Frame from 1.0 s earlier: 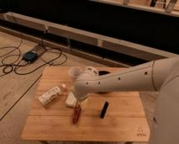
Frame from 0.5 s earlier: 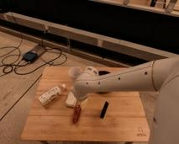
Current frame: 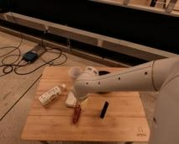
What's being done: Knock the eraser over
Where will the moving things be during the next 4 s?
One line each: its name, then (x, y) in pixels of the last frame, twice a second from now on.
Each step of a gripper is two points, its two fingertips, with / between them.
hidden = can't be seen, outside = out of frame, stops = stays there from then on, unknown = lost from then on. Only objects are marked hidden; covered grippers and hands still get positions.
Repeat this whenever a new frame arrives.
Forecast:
black rectangular eraser: (104, 110) (104, 110) (104, 110) (104, 110) (104, 110) (108, 113) (112, 116) (114, 118) (115, 119)
robot's right gripper: (82, 109)/(70, 93) (82, 109)/(70, 93) (82, 109)/(70, 93) (83, 108)/(71, 92) (87, 104)/(74, 90) (96, 102)/(83, 88) (106, 104)/(93, 89) (114, 104)/(102, 88) (114, 104)/(101, 88)

